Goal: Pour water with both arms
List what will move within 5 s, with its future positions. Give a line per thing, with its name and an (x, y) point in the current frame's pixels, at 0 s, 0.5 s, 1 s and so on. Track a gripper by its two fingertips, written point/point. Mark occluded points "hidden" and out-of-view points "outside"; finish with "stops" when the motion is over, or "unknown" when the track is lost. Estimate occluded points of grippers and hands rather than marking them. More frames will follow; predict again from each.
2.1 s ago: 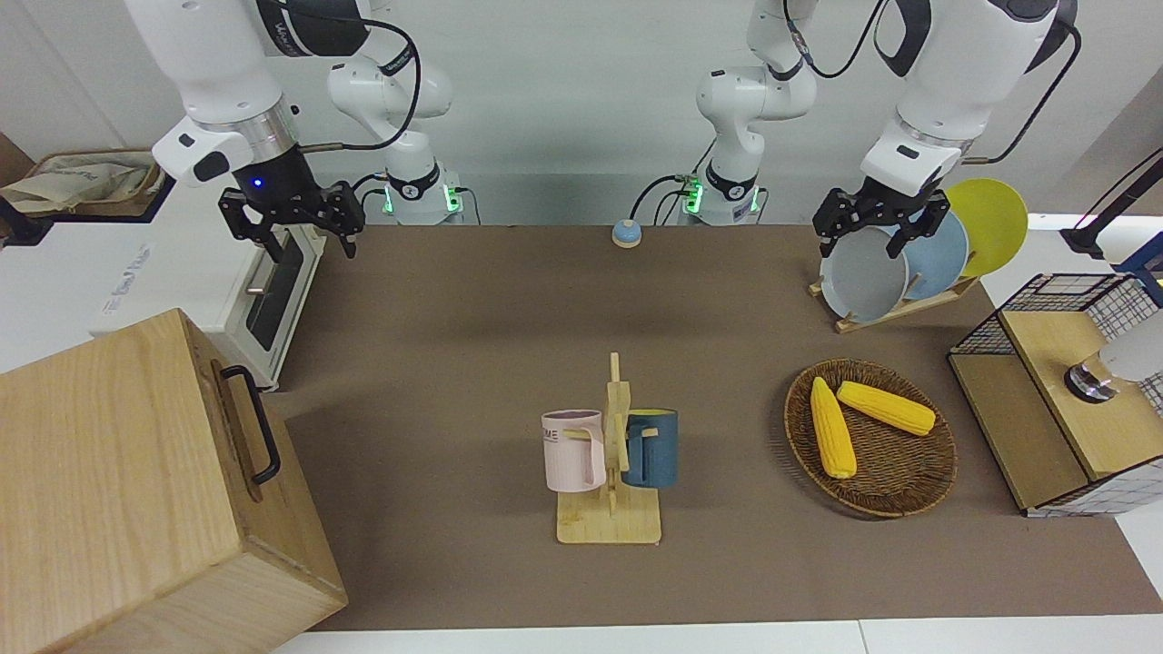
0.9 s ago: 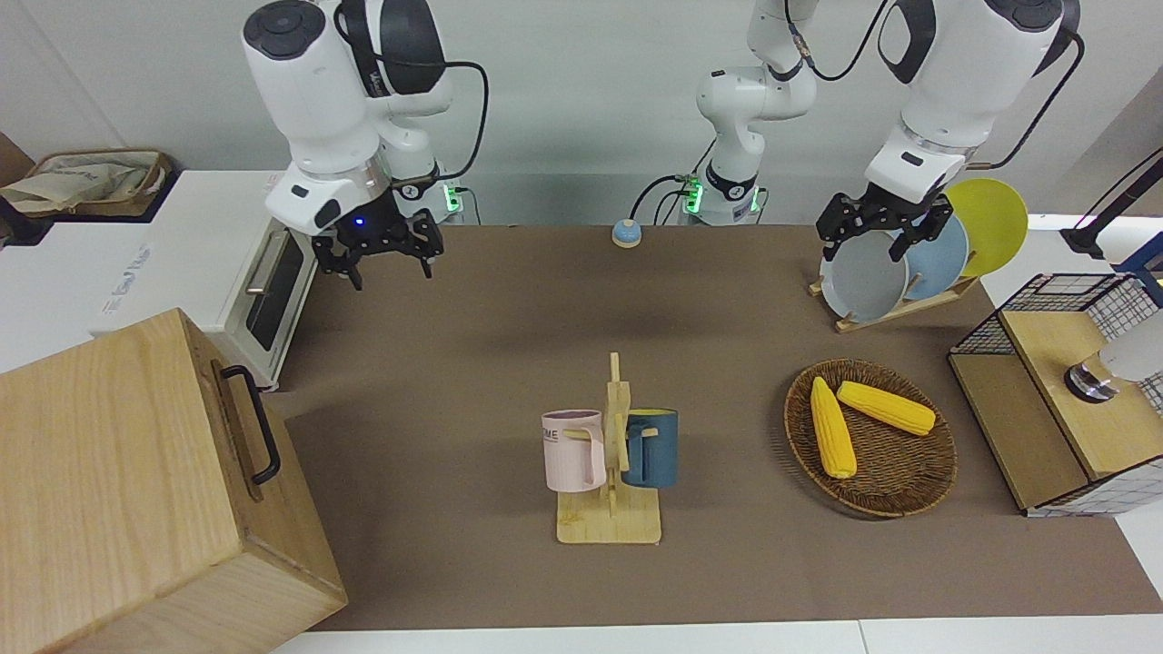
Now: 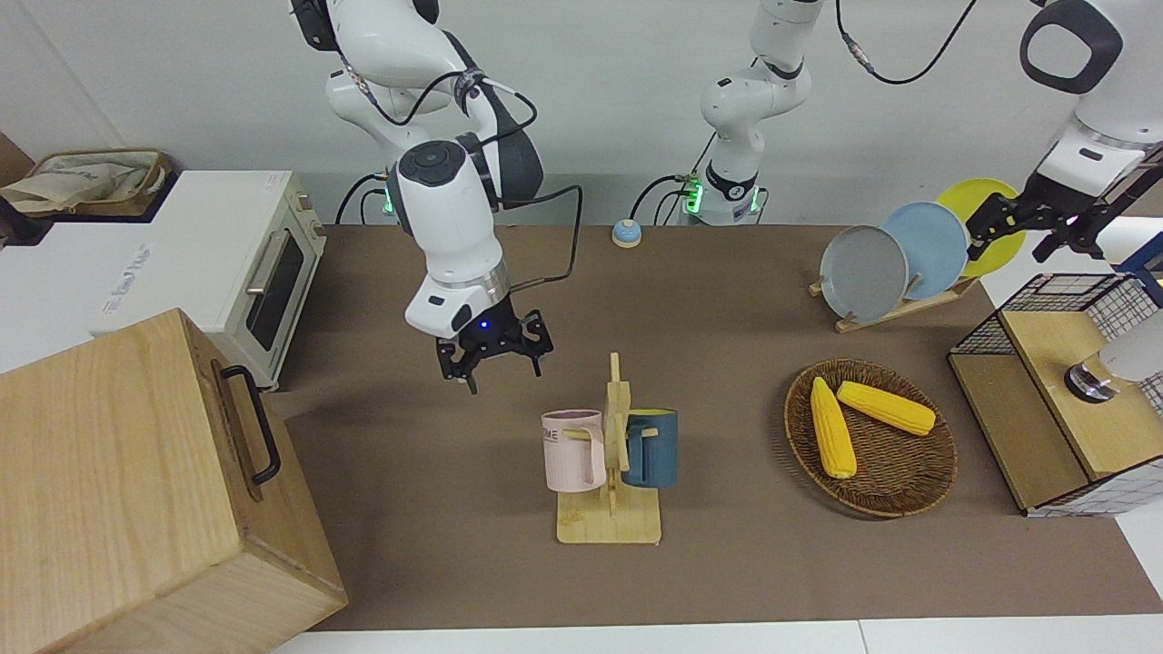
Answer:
pink mug: (574, 451) (574, 451) (574, 451) (572, 454) (570, 454) (567, 456) (534, 461) (485, 444) (470, 388) (541, 335) (650, 324)
white bottle with metal cap: (1125, 358) (1125, 358) (1125, 358) (1125, 358) (1125, 358) (1125, 358) (1125, 358) (1125, 358) (1123, 341) (1110, 294) (1055, 254)
left gripper: (472, 394)/(540, 376) (488, 420)/(552, 399) (503, 445)/(564, 422) (527, 451)/(548, 433) (534, 451)/(541, 440) (528, 452)/(538, 442) (496, 454)/(505, 443) (446, 435)/(454, 426) (435, 380)/(444, 373) (519, 323)/(528, 318) (637, 310)/(646, 305)
right gripper: (972, 256)/(1041, 258) (1023, 271)/(1091, 273) (1074, 285)/(1142, 289) (1102, 323)/(1161, 325) (1112, 346)/(1161, 346) (1114, 355)/(1161, 354) (1119, 360)/(1161, 358) (1119, 360)/(1161, 358) (1123, 343)/(1161, 340) (1112, 296)/(1156, 291) (1036, 264)/(1095, 258)

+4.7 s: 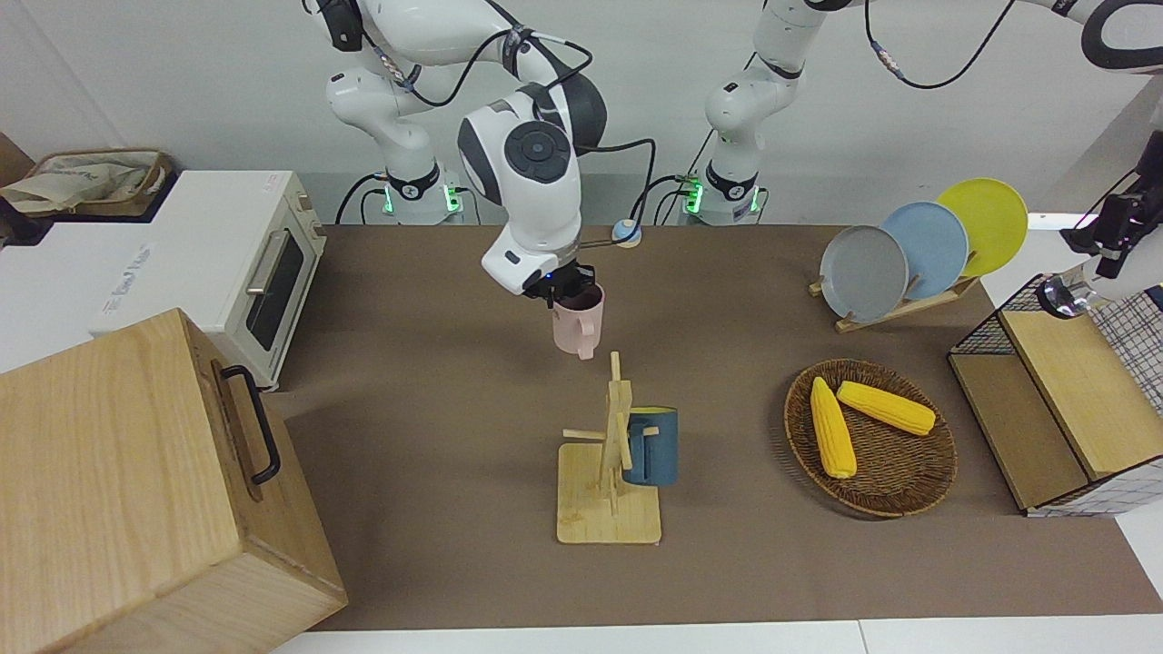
pink mug: (578, 322) (681, 326) (703, 332) (704, 344) stops
white bottle with metal cap: (1103, 274) (1029, 246) (934, 253) (867, 260) (827, 265) (822, 265) (797, 264) (772, 263) (741, 256) (729, 256) (725, 262)
left gripper: (561, 307)/(571, 303) (668, 311)/(678, 306) (692, 322)/(701, 316) (693, 332)/(703, 326) (681, 331)/(707, 328) (632, 313)/(693, 316) (511, 295)/(576, 298) (390, 277)/(460, 279) (294, 260)/(371, 263) stops
right gripper: (1105, 276)/(1152, 271) (1002, 260)/(1065, 253) (909, 265)/(963, 258) (844, 268)/(898, 265) (805, 269)/(860, 269) (800, 269)/(855, 269) (777, 267)/(830, 267) (754, 265)/(805, 265) (723, 253)/(772, 258) (710, 251)/(759, 258) (705, 257)/(754, 264)

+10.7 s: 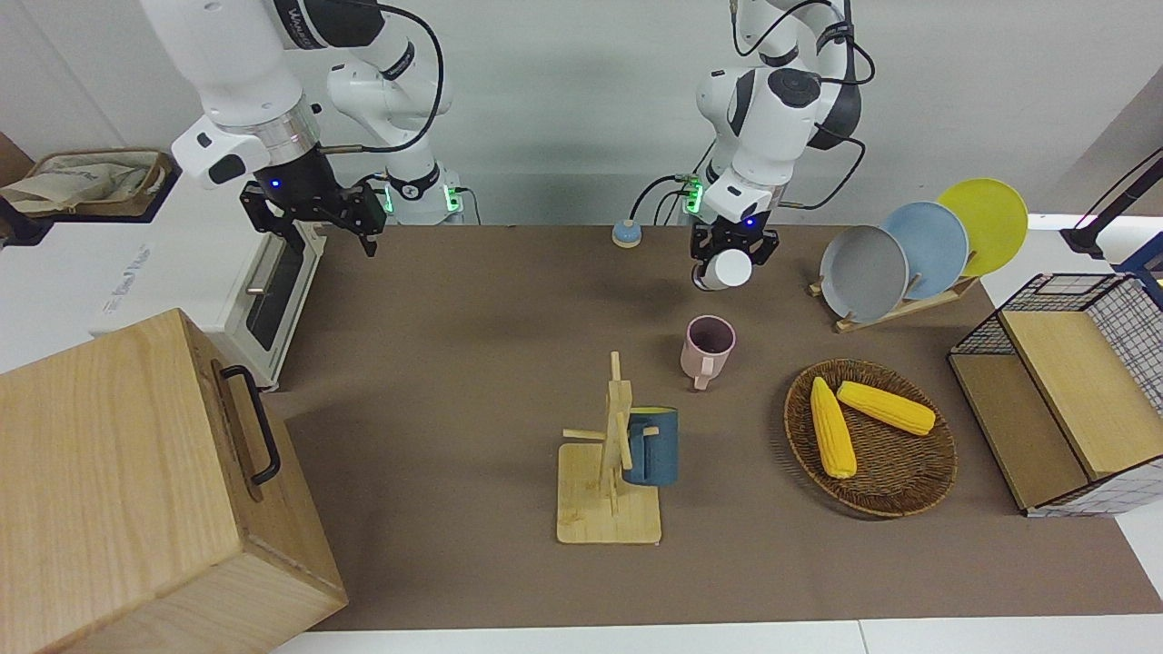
white bottle with metal cap: (723, 271) (757, 265) (860, 267) (997, 283) (1094, 301) (1126, 321) (1129, 343) (1132, 364) stops
right gripper: (701, 269)/(752, 271) (736, 266)/(788, 264) (836, 276)/(889, 267) (970, 295)/(1029, 283) (1075, 310)/(1130, 300) (1116, 324)/(1161, 318) (1123, 340)/(1161, 335) (1130, 357)/(1161, 353) (1130, 358)/(1161, 354) (1132, 349)/(1161, 346) (1116, 322)/(1161, 321)

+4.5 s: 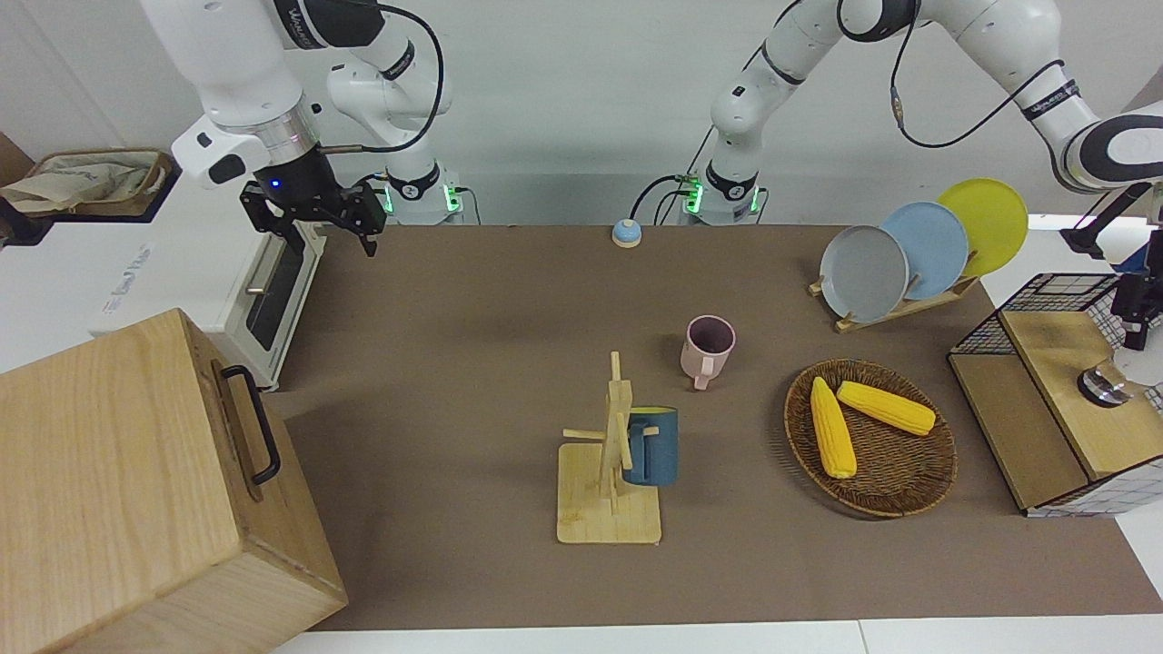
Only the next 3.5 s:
right gripper: (1132, 349)/(1161, 345) (1115, 320)/(1161, 320) (1098, 291)/(1161, 294) (1039, 283)/(1104, 286) (980, 275)/(1046, 277) (925, 269)/(991, 270) (876, 266)/(943, 265) (843, 267)/(909, 265)

